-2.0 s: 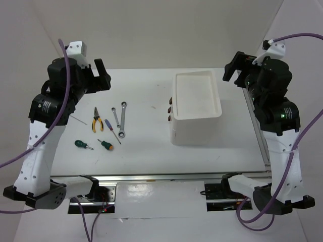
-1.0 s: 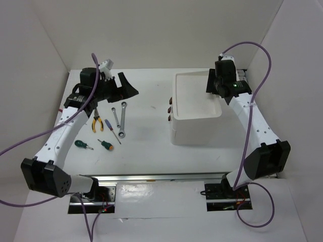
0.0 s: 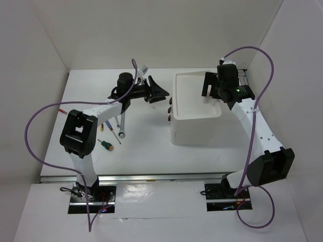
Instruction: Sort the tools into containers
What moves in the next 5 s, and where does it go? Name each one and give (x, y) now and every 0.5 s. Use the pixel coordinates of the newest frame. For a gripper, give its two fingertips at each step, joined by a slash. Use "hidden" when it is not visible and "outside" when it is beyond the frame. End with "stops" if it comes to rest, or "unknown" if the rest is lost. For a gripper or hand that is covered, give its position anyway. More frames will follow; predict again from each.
white top drawer: (194, 100) (194, 100) (194, 100) (190, 100) (169, 101) stops
blue-handled screwdriver: (112, 130) (112, 130) (112, 130) (112, 130) (112, 130) (112, 130) (112, 130) (112, 130) (112, 130) (113, 129) (113, 88)
robot's left gripper: (166, 98)/(169, 94) (169, 102)/(171, 97) (170, 101)/(171, 100) (166, 101)/(166, 101) (140, 100)/(141, 96) (118, 94)/(128, 85) (99, 120)/(108, 113) (104, 127)/(111, 121) (106, 128)/(112, 123) (108, 128)/(110, 127) (109, 81)/(111, 81)

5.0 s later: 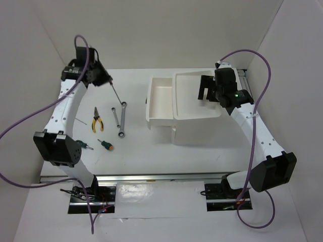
blue-handled screwdriver: (113, 88) (150, 74) (161, 94) (163, 99) stops
thin red-handled screwdriver: (72, 116) (72, 116) (72, 116) (72, 116) (72, 116) (72, 116) (72, 116) (73, 115) (74, 114) (89, 107) (98, 104)
yellow-handled pliers: (97, 120) (97, 120) (97, 120) (97, 120) (97, 120) (97, 120) (97, 120) (97, 120) (97, 120) (104, 120) (112, 120)
robot's left gripper: (109, 81)/(111, 80) (150, 66)/(151, 66) (155, 80)/(165, 76) (85, 103)/(96, 91) (72, 118)/(80, 105) (63, 120)/(69, 108) (66, 120)/(71, 111) (71, 116)/(72, 113) (72, 114)/(72, 114) (91, 107)/(91, 107) (96, 101)/(96, 101)

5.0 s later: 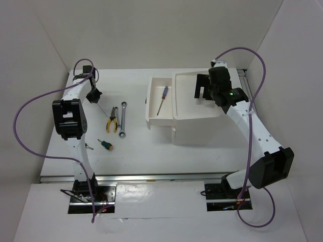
white top drawer: (169, 101) (169, 101) (169, 101) (169, 101) (169, 101) (170, 101) (180, 101) (194, 100) stops
thin red-handled screwdriver: (97, 104) (113, 72) (147, 73) (166, 85) hidden hidden hidden hidden hidden hidden hidden
robot's left gripper: (96, 102)/(96, 102) (107, 74)/(107, 74) (151, 67)/(151, 67) (163, 87)/(171, 86) (141, 82)/(143, 82) (137, 97)/(137, 97) (156, 91)/(156, 91) (170, 101)/(172, 100) (131, 101)/(145, 95) (147, 112)/(152, 106) (165, 113)/(166, 107)

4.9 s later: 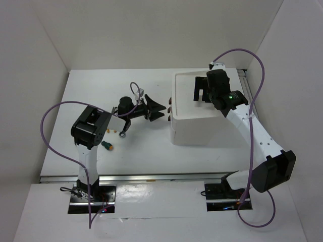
white middle drawer: (191, 110) (191, 110) (177, 110) (165, 110) stops
stubby green screwdriver with orange cap: (106, 145) (106, 145) (106, 145) (106, 145) (106, 145) (106, 145) (106, 145) (105, 145) (106, 137) (114, 104) (140, 111)
robot's left gripper: (164, 114)/(165, 107) (170, 113)/(171, 108) (167, 110)/(167, 110) (138, 109)/(139, 102) (114, 95)/(125, 85) (92, 130)/(103, 119) (100, 144)/(109, 132) (105, 153)/(112, 143) (105, 150)/(110, 145) (120, 108)/(125, 104) (151, 114)/(159, 111)

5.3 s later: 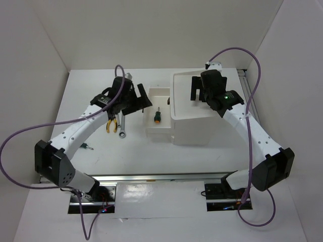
white middle drawer: (163, 110) (163, 110) (163, 110) (163, 110) (163, 110) (163, 110) (163, 110) (163, 110) (165, 110) (174, 110) (190, 110)
stubby green screwdriver with orange cap: (157, 116) (151, 115) (151, 115) (151, 116) (151, 116) (151, 116) (151, 116) (151, 116) (153, 116) (162, 114) hidden
stubby green screwdriver: (83, 145) (83, 145) (83, 145) (83, 144) (92, 137) (129, 112) (159, 100) (166, 112) (166, 111) (172, 110) hidden
robot's left gripper: (136, 110)/(150, 104) (83, 147)/(92, 133) (80, 153)/(87, 140) (83, 149)/(86, 141) (92, 135)/(94, 132) (134, 85)/(137, 84) (152, 100)/(162, 96) (122, 95)/(122, 95) (141, 112)/(141, 112) (160, 111)/(160, 111) (161, 120)/(168, 118)

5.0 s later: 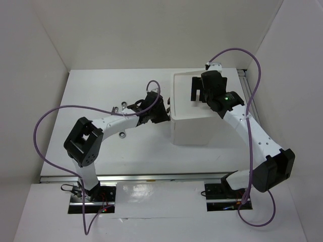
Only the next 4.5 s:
white bottom drawer: (189, 120) (189, 120) (189, 120) (189, 120) (189, 120) (189, 120) (189, 120) (189, 120) (186, 120) (177, 120)
robot's left gripper: (165, 119)/(169, 118) (151, 122)/(158, 116) (167, 124)/(169, 119) (167, 124)/(169, 119) (167, 123)/(169, 118) (165, 121)/(166, 116) (168, 119)/(169, 114) (169, 116)/(169, 116) (168, 117)/(168, 117) (150, 116)/(150, 116)

